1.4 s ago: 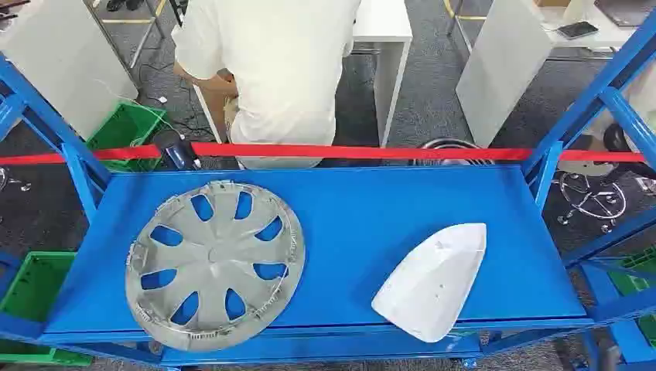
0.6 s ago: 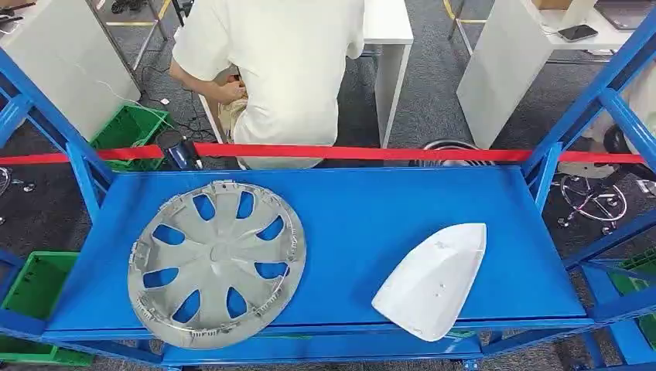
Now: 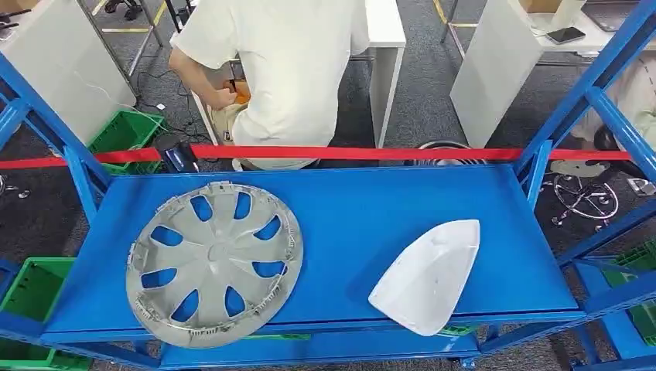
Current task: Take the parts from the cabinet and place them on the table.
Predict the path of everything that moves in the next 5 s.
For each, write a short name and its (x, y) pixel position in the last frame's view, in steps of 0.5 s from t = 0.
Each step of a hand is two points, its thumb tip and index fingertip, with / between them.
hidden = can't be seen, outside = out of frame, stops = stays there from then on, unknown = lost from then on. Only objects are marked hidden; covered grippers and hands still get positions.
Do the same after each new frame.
white side-mirror cover: (429, 276) (431, 277) (433, 279) (434, 280) (434, 280) (434, 277) (414, 261) (435, 233) stops
right robot hand: outside outside outside (390, 265)/(457, 195) (391, 284)/(450, 229) (381, 291)/(428, 234) (338, 334)/(358, 264) (377, 313)/(394, 254) (383, 320)/(390, 247) (388, 291)/(390, 228) (393, 263)/(390, 209)

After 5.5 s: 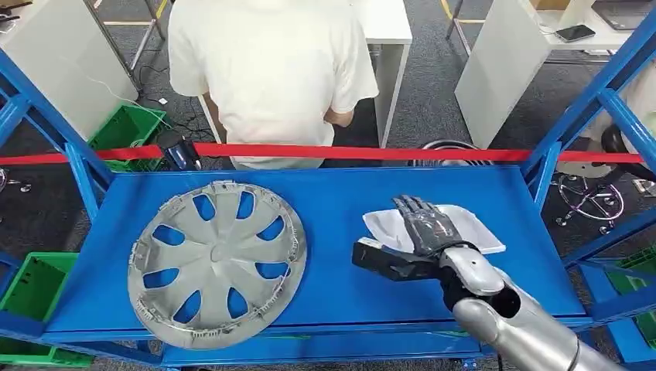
white side-mirror cover: (435, 230) (435, 230) (435, 230) (435, 230) (435, 230) (435, 230) (435, 232) (434, 233) (432, 228) (442, 209) (450, 194)
right robot hand: (398, 249)/(395, 198) (416, 260)/(409, 214) (430, 264)/(427, 222) (432, 259)/(438, 216) (427, 254)/(432, 213) (423, 250)/(424, 209) (422, 249)/(422, 226) (419, 249)/(418, 239) (415, 246)/(413, 235) (422, 229)/(420, 219) (429, 216)/(428, 208)

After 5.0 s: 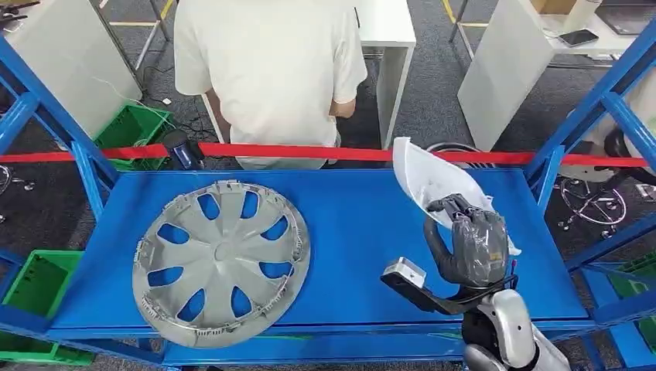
white side-mirror cover: (450, 194) (460, 184) (548, 178) (567, 182) (585, 186) (602, 188) (613, 187) (622, 187) (626, 183) (633, 184) (617, 186)
right robot hand: (429, 216)/(428, 208) (449, 216)/(472, 206) (505, 212)/(525, 205) (523, 215)/(544, 208) (541, 219)/(564, 210) (559, 219)/(583, 210) (579, 207)/(602, 201) (589, 204)/(611, 198) (593, 200)/(616, 195) (612, 201)/(633, 196) (591, 206)/(612, 200)

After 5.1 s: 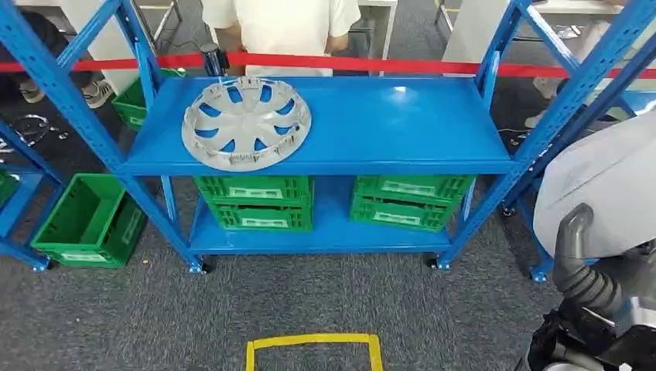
white side-mirror cover: (613, 187) (641, 219) (629, 203) (644, 210) (638, 199) (646, 206) (644, 202) (642, 198) (639, 197) (636, 195) (623, 187)
right robot hand: (584, 207)/(606, 201) (634, 225)/(653, 220) (614, 206)/(634, 201) (631, 211)/(649, 206) (615, 205)/(636, 200) (624, 213)/(644, 207) (621, 210)/(641, 205) (616, 208)/(636, 203) (608, 209)/(629, 203) (600, 209)/(621, 203) (583, 206)/(605, 200)

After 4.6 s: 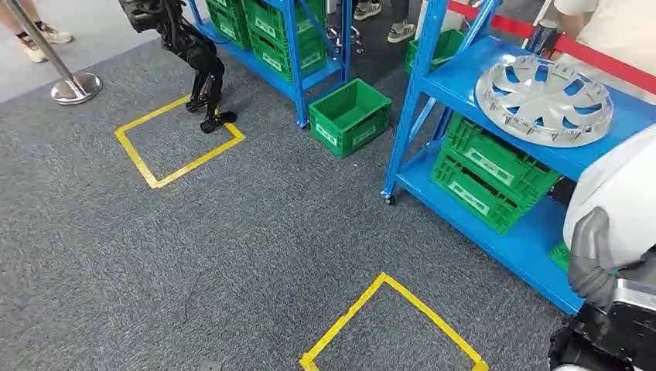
white side-mirror cover: (636, 195) (620, 184) (604, 174) (599, 173) (597, 172) (593, 172) (592, 175) (591, 169) (586, 160) (575, 163) (564, 174)
right robot hand: (599, 209)/(619, 203) (579, 206)/(602, 200) (560, 202)/(584, 197) (553, 204)/(578, 199) (550, 205)/(575, 200) (546, 207)/(570, 201) (544, 210)/(568, 204) (543, 205)/(567, 199) (538, 197)/(562, 192) (527, 200)/(552, 194) (517, 210)/(542, 204)

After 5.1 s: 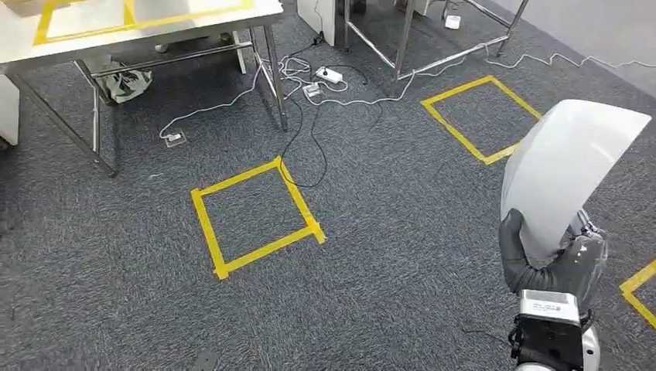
white side-mirror cover: (562, 176) (554, 178) (539, 170) (531, 164) (535, 169) (534, 175) (531, 179) (529, 183) (515, 174) (506, 174) (503, 175)
right robot hand: (515, 212)/(540, 206) (509, 212)/(534, 206) (497, 205)/(522, 199) (490, 199)/(515, 194) (494, 204)/(518, 199) (493, 209)/(517, 203) (492, 212)/(517, 207) (492, 216)/(517, 211) (480, 209)/(504, 204) (472, 209)/(496, 204) (470, 209)/(495, 204)

